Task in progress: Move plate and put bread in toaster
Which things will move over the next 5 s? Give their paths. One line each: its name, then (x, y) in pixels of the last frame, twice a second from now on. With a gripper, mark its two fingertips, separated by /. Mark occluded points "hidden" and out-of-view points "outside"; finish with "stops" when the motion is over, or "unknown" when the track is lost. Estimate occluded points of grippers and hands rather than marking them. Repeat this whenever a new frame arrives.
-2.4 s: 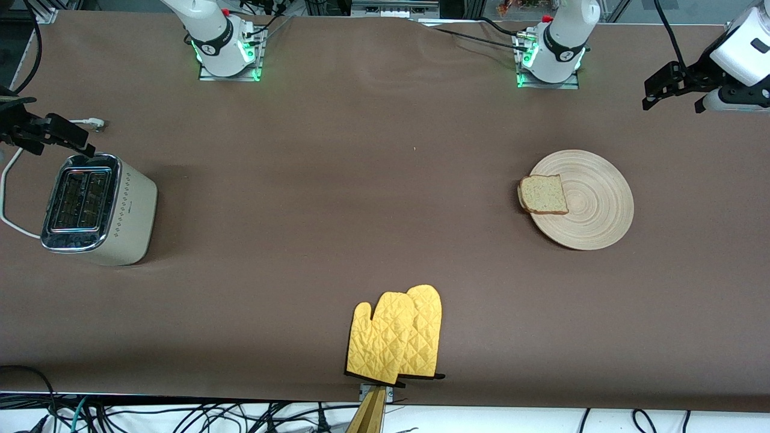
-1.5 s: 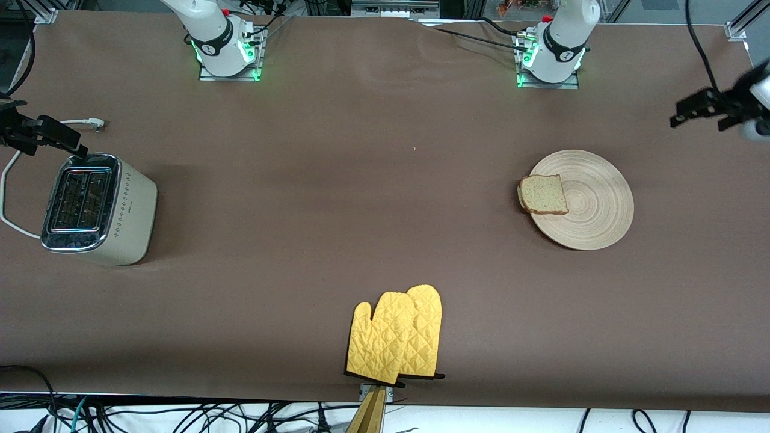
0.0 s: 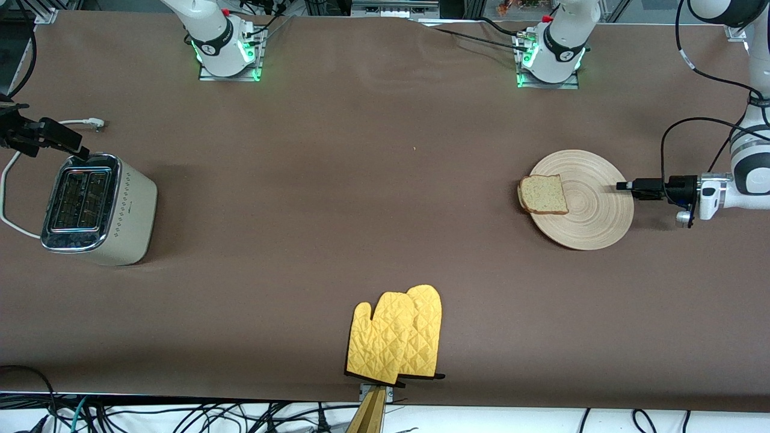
round wooden plate: (581, 200) (580, 200) (569, 200) (540, 201) (453, 198) (363, 203) (354, 207) stops
slice of bread: (543, 195) (542, 194) (529, 193) (501, 191) (413, 187) (324, 200) (319, 202) (321, 201) stops
robot's left gripper: (618, 186)/(622, 193) (607, 192)/(608, 194) (598, 193)/(599, 194) (573, 196)/(572, 198) (487, 195)/(488, 197) (393, 196)/(395, 197) (389, 203)/(394, 205) (443, 223)/(457, 231) (562, 212)/(583, 230) (636, 177)/(674, 203) (650, 117)/(696, 127)
robot's right gripper: (39, 153)/(85, 156) (41, 153)/(86, 156) (39, 153)/(84, 156) (38, 153)/(83, 156) (31, 155)/(75, 160) (38, 159)/(80, 165) (124, 185)/(156, 189) (271, 206)/(303, 211) (279, 202)/(308, 205) (292, 196)/(309, 198) (302, 188)/(302, 188)

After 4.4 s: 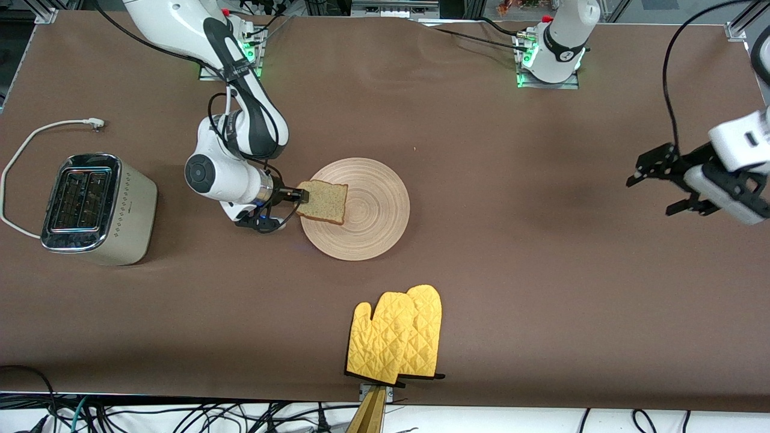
slice of bread: (321, 201) (325, 201) (329, 201) (330, 201) (330, 201) (299, 201) (268, 201) (160, 197) (75, 189) (61, 195) (64, 201)
robot's left gripper: (629, 185)/(665, 211) (648, 126)/(694, 139) (657, 113)/(705, 119) (658, 128)/(707, 134) (648, 132)/(697, 131) (648, 140)/(696, 138) stops
robot's right gripper: (288, 198)/(307, 199) (302, 188)/(303, 188) (295, 191)/(301, 191) (291, 196)/(307, 197) (299, 194)/(310, 194) (306, 193)/(306, 193) (270, 193)/(270, 192) (135, 182)/(136, 182) (34, 169)/(34, 169) (20, 179)/(21, 179) (28, 184)/(29, 184)

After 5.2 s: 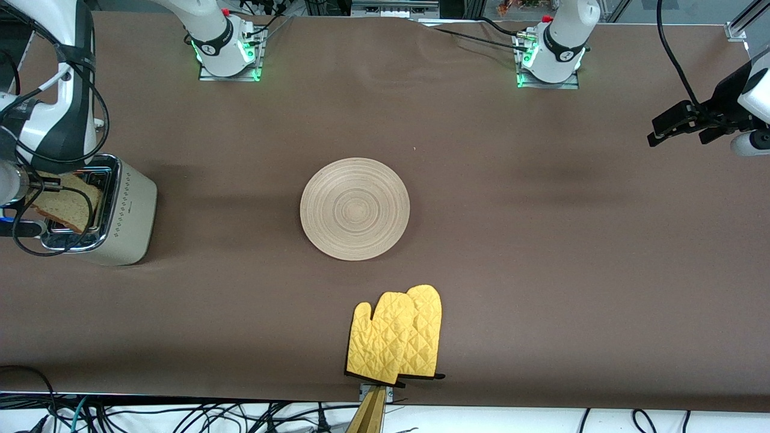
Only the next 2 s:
slice of bread: (66, 202) (71, 202) (75, 199) (82, 200) (83, 201)
robot's right gripper: (31, 181)/(32, 181) (43, 172)/(44, 172) (47, 164)/(48, 164) (39, 168)/(59, 168) (58, 179)/(104, 174)

